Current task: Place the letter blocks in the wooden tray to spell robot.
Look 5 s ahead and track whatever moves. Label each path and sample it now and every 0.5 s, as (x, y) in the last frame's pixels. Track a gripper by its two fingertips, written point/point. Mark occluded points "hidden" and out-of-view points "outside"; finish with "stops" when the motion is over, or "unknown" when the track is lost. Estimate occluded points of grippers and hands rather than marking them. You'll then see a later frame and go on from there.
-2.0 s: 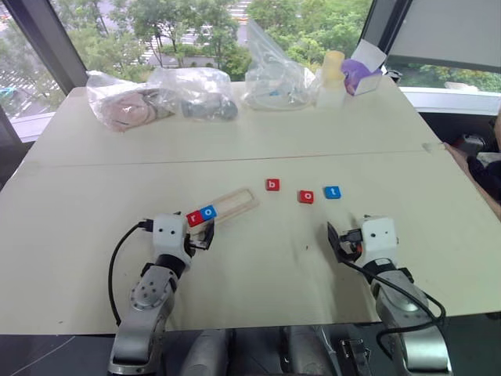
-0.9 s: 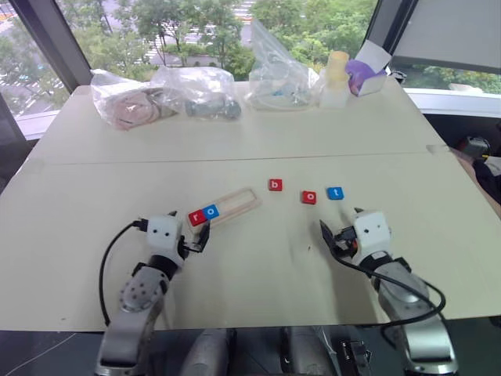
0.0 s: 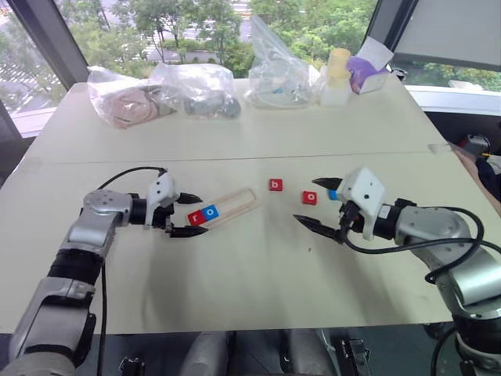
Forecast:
wooden tray: (225, 210) (225, 210) (229, 215) (237, 233) (251, 262) (248, 262) stops
red letter r block: (196, 218) (196, 218) (204, 219) (210, 235) (223, 259) (219, 260) stops
blue letter o block: (210, 212) (210, 212) (219, 215) (227, 232) (242, 258) (239, 258) stops
red letter b block: (276, 185) (276, 185) (276, 185) (276, 185) (276, 186) (272, 185) (270, 184) (266, 181) (267, 183) (324, 236) (324, 243)
blue letter t block: (335, 193) (335, 193) (335, 193) (335, 194) (337, 194) hidden (329, 191) stops
left gripper: (203, 201)/(209, 230) (203, 203)/(210, 232) (204, 208)/(210, 234) (210, 224)/(214, 252) (225, 246)/(224, 279) (222, 247)/(222, 285) (192, 248)/(199, 285) (195, 242)/(204, 277) (200, 237)/(211, 273) (214, 230)/(221, 269) (215, 225)/(220, 264)
right gripper: (293, 215)/(312, 181) (292, 215)/(313, 181) (291, 215)/(313, 181) (290, 215)/(312, 181) (290, 214)/(312, 179) (268, 196)/(294, 173) (259, 196)/(270, 177) (259, 191)/(267, 175) (261, 192)/(268, 177) (318, 243)/(328, 226) (323, 240)/(344, 219)

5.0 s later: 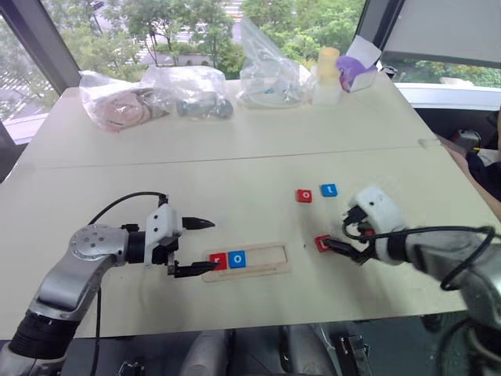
red letter b block: (324, 243) (309, 241) (294, 239) (271, 249) (259, 256) stops
red letter o block: (304, 196) (304, 196) (304, 196) (305, 196) (303, 196) (303, 196) (303, 196) (303, 196) (301, 196) (301, 197) (313, 219)
left gripper: (215, 225)/(220, 264) (214, 229)/(220, 269) (213, 233)/(220, 273) (213, 235)/(221, 276) (216, 237)/(224, 279) (217, 238)/(226, 279) (217, 238)/(226, 280) (222, 237)/(231, 277) (221, 234)/(230, 275) (224, 234)/(233, 275) (227, 235)/(237, 276)
right gripper: (323, 240)/(344, 219) (309, 243)/(320, 223) (295, 246)/(297, 226) (271, 258)/(269, 239) (258, 266)/(257, 245) (256, 260)/(258, 234) (267, 211)/(277, 180) (282, 192)/(297, 176) (282, 201)/(291, 183) (294, 203)/(298, 189) (306, 226)/(311, 210)

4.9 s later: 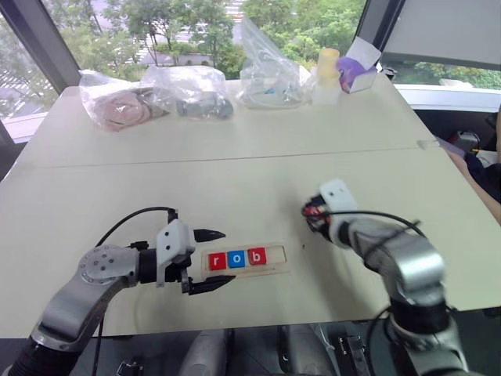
red letter o block: (312, 212) (319, 244) (320, 245) (320, 245) (302, 243) (282, 249) (274, 252) stops
left gripper: (226, 236)/(236, 277) (228, 233)/(237, 273) (223, 233)/(232, 273) (218, 233)/(228, 273) (219, 229)/(229, 269) (220, 230)/(231, 270) (222, 231)/(233, 271) stops
right gripper: (306, 220)/(308, 204) (305, 251)/(321, 234) (312, 256)/(315, 230) (319, 261)/(309, 226) (297, 254)/(292, 235) (276, 259)/(273, 241) (267, 261)/(265, 244) (264, 266)/(259, 229) (286, 250)/(287, 216) stops

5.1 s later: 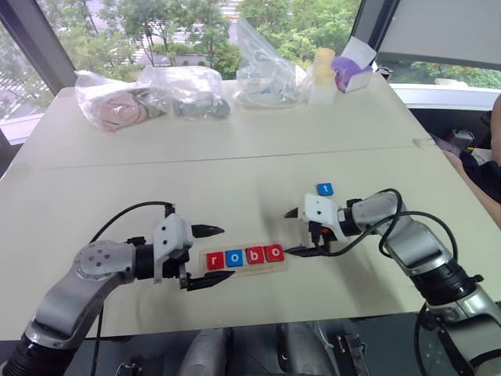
red letter b block: (254, 255) (251, 255) (245, 256) stops
red letter o block: (274, 253) (268, 254) (261, 255) stops
blue letter t block: (324, 189) (325, 190) (326, 190) hidden (324, 189) (323, 188) (330, 238) (328, 241) (324, 240) (320, 238) (284, 249)
left gripper: (225, 231)/(236, 271) (225, 230)/(236, 270) (225, 230)/(236, 269) (225, 230)/(237, 269) (230, 227)/(241, 267) (230, 226)/(241, 266) (236, 230)/(245, 270) (235, 226)/(244, 266) (233, 226)/(241, 266) (229, 228)/(238, 269) (228, 228)/(237, 268)
right gripper: (283, 251)/(284, 217) (277, 257)/(276, 222) (270, 256)/(269, 221) (287, 215)/(296, 184) (310, 193)/(319, 181) (317, 193)/(326, 180) (319, 242)/(328, 227) (330, 244)/(340, 217) (326, 249)/(331, 222) (317, 248)/(316, 228) (280, 259)/(278, 240)

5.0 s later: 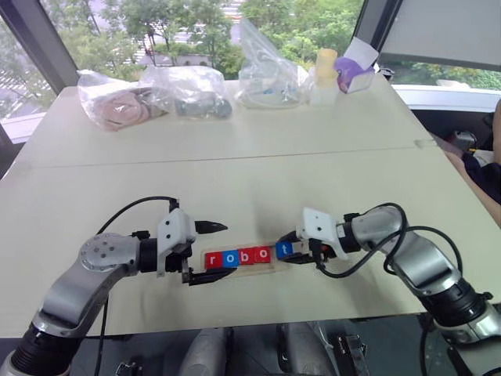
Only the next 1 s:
right gripper: (280, 259)/(278, 240) (275, 260)/(274, 241) (269, 262)/(268, 244)

